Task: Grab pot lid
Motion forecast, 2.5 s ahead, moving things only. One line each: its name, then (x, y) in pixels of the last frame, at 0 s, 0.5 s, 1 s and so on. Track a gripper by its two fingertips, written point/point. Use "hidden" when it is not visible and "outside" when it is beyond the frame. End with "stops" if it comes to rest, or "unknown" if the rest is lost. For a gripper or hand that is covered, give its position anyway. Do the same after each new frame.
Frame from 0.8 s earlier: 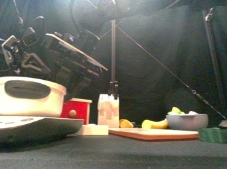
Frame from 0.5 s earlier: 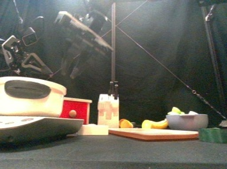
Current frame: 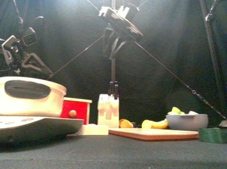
right gripper: (105, 56)/(111, 59) (123, 80)/(129, 81) (130, 99)/(135, 100) (128, 113)/(136, 114) (127, 122)/(138, 123) (129, 125)/(138, 126)

